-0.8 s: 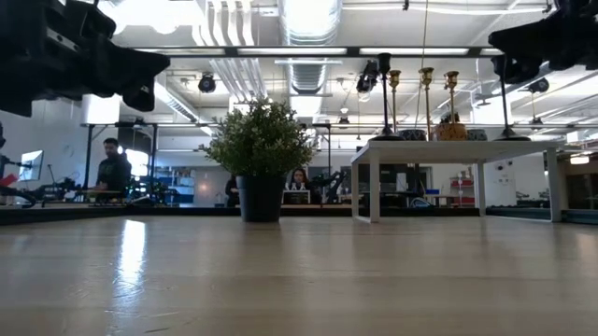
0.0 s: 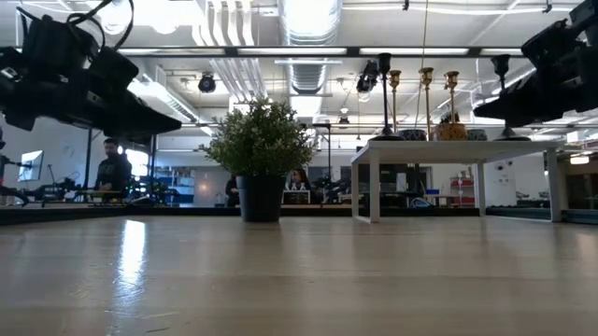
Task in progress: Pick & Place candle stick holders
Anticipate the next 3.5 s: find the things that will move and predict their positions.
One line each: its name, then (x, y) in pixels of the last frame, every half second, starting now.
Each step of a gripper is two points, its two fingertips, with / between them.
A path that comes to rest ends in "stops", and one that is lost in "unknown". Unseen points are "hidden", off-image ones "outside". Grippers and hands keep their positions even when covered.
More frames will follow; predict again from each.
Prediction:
robot's left gripper: (179, 124)/(179, 124) (171, 149)/(169, 148) (170, 114)/(168, 112) (161, 75)/(159, 74) (157, 92)/(155, 90) stops

